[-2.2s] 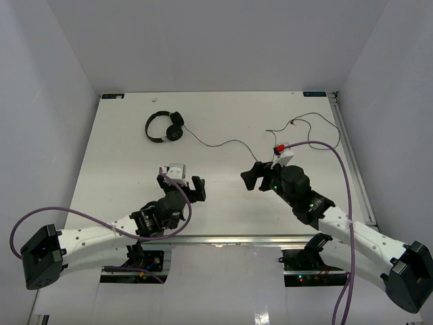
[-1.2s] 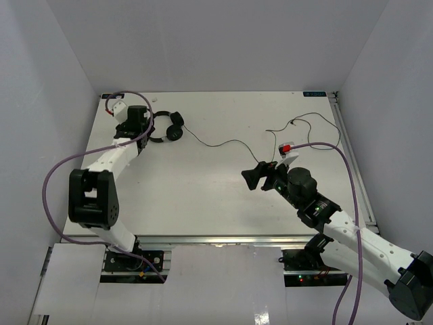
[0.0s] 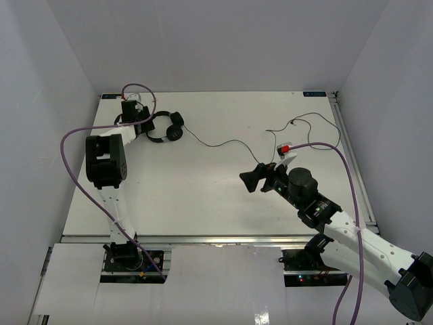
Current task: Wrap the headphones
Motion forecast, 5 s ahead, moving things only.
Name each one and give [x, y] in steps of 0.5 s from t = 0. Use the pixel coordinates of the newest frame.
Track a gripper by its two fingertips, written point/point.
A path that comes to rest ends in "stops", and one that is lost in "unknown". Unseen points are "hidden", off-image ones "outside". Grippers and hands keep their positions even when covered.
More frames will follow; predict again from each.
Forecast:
black headphones: [166, 127] [167, 127] [185, 131] [205, 146] [204, 169] [203, 176] [205, 178] [207, 181] [210, 185] stops
thin black headphone cable: [276, 137] [276, 136] [281, 136] [288, 139] [288, 148] [288, 154] stops
robot's left gripper: [142, 128]/[153, 125] [148, 128]/[148, 128] [150, 119]/[150, 119] [182, 153]/[182, 153] [172, 165]/[172, 165] [172, 174]/[172, 174] [175, 176]/[175, 176] [178, 176]/[178, 176] [180, 174]/[189, 174] [185, 181]/[195, 183] [186, 184]/[189, 185]
robot's right gripper: [241, 174]/[258, 168] [241, 174]/[259, 168] [238, 175]/[254, 164] [235, 182]/[247, 162] [235, 192]/[248, 174] [220, 148]/[237, 134] [207, 166]/[224, 152] [211, 167]/[217, 162] [220, 177]/[224, 174] [221, 174]/[225, 171] [221, 174]/[226, 170]

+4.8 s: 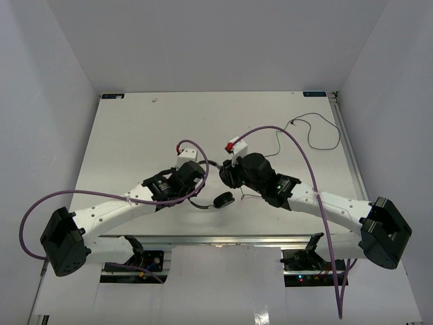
black headphones: [213, 186] [213, 184] [210, 180] [205, 176] [195, 175] [192, 175] [190, 176] [191, 181] [195, 194] [202, 214] [202, 221]
thin black headphone cable: [290, 152] [290, 152] [290, 152] [289, 152] [288, 151] [288, 150] [287, 150] [287, 153] [286, 160] [281, 171] [278, 170]
robot's left gripper: [187, 185]/[190, 186] [186, 181]/[191, 181] [187, 181]/[188, 182] [174, 171]/[175, 171] [164, 172]/[166, 172] [169, 169]/[170, 169] [163, 169]/[164, 169] [168, 172]/[169, 172] [181, 180]/[182, 180] [197, 193]/[197, 193] [206, 202]/[207, 203]
robot's right gripper: [221, 174]/[226, 170] [221, 174]/[225, 171] [219, 176]/[226, 170] [218, 179]/[233, 160] [225, 194]/[234, 169] [223, 207]/[228, 181] [236, 208]/[242, 180] [227, 206]/[232, 179] [224, 200]/[225, 191] [216, 196]/[217, 190] [212, 185]/[212, 185]

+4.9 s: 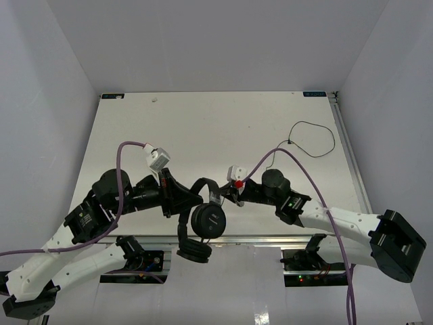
black headphones: [202, 222] [205, 215] [209, 209] [211, 197] [219, 209] [217, 213] [214, 208] [208, 198] [207, 197] [210, 205] [215, 213]
thin black headphone cable: [277, 171] [279, 168] [281, 165] [278, 166] [275, 165] [273, 161] [268, 163] [265, 160] [265, 158] [270, 158] [275, 158]
robot's left gripper: [203, 198]/[204, 199] [204, 204]/[205, 205] [191, 193]/[192, 194] [196, 177]/[197, 177] [213, 188]/[214, 189] [209, 200]/[210, 201] [194, 194]/[195, 195] [179, 189]/[181, 189] [178, 188]/[179, 188] [189, 193]/[191, 194] [198, 198]/[199, 198]
robot's right gripper: [214, 190]/[214, 190] [215, 161]/[215, 161] [236, 149]/[236, 149] [226, 162]/[226, 162] [216, 162]/[216, 162] [222, 146]/[222, 146] [231, 145]/[231, 145] [230, 152]/[230, 152] [232, 152]/[232, 152] [231, 153]/[231, 153] [235, 149]/[235, 149]

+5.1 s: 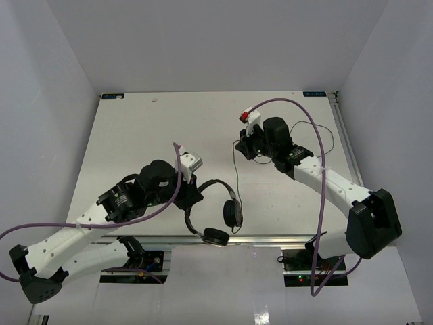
black headphones: [216, 215] [215, 202] [220, 210] [224, 209] [228, 208] [224, 216] [218, 212] [215, 201] [213, 183] [212, 166] [212, 156]
robot's left gripper: [202, 196]/[203, 197] [201, 183]/[202, 184] [211, 191]/[212, 192] [216, 191]/[217, 192] [221, 188]/[222, 189] [212, 202]/[213, 203] [197, 198]/[198, 199] [187, 191]/[188, 192] [186, 179]/[187, 179] [183, 166]/[184, 166] [183, 152]/[185, 152]
robot's right gripper: [235, 146]/[235, 146] [232, 149]/[232, 149] [232, 147]/[232, 147] [231, 146]/[231, 146] [229, 145]/[229, 145] [240, 134]/[240, 134] [248, 130]/[248, 130] [247, 135]/[247, 135] [242, 153]/[242, 153] [226, 188]/[226, 188] [220, 199]/[220, 199]

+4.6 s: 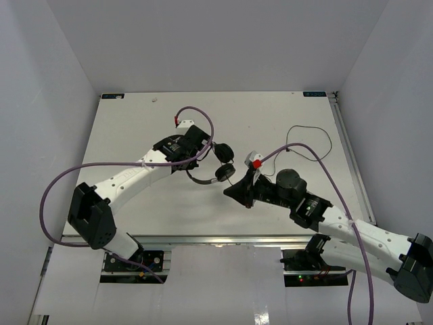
black headphones: [212, 162] [212, 154] [211, 146] [205, 145] [199, 153] [197, 164] [197, 179] [202, 186] [211, 190] [214, 187] [211, 180]
thin black headphone cable: [281, 158] [273, 161] [265, 164] [260, 165] [256, 166] [255, 168] [256, 171] [256, 168] [254, 164] stops
robot's left gripper: [184, 163]/[185, 163] [184, 151]/[185, 151] [179, 144]/[180, 144] [175, 147]/[176, 147] [172, 155]/[174, 155] [168, 158]/[170, 158] [172, 167]/[174, 168] [179, 175]/[180, 176] [189, 180]/[191, 181] [192, 176]/[194, 177] [185, 169]/[186, 170]
robot's right gripper: [224, 191]/[224, 191] [219, 199]/[219, 199] [211, 205]/[211, 205] [213, 203]/[213, 203] [214, 202]/[214, 202] [221, 198]/[221, 198] [235, 181]/[235, 181] [244, 152]/[244, 152] [243, 134]/[243, 134] [244, 140]/[244, 140] [238, 145]/[238, 145]

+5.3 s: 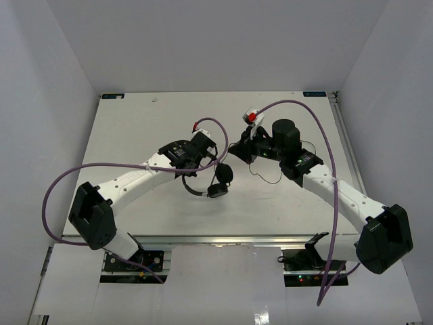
black headphones: [210, 176] [212, 167] [216, 160] [219, 148] [219, 149] [214, 166] [212, 181] [215, 186] [219, 189] [223, 188] [219, 179]
thin black headphone cable: [252, 165] [257, 166] [257, 172] [252, 167] [251, 168] [248, 173] [245, 175] [241, 177] [244, 177] [247, 173] [246, 169]
robot's left gripper: [183, 167]/[185, 168] [185, 163]/[187, 164] [188, 157]/[189, 157] [188, 149]/[190, 149] [189, 147]/[191, 147] [188, 159]/[190, 160] [189, 171]/[191, 171] [192, 175]/[194, 176] [198, 178]/[200, 179] [202, 173]/[203, 174] [193, 163]/[195, 164]
robot's right gripper: [228, 150]/[228, 150] [213, 169]/[213, 169] [211, 192]/[211, 192] [217, 196]/[217, 196] [221, 195]/[221, 195] [226, 193]/[226, 193] [238, 176]/[238, 176] [237, 159]/[237, 159] [241, 154]/[241, 154] [246, 148]/[247, 147] [243, 156]/[243, 156]

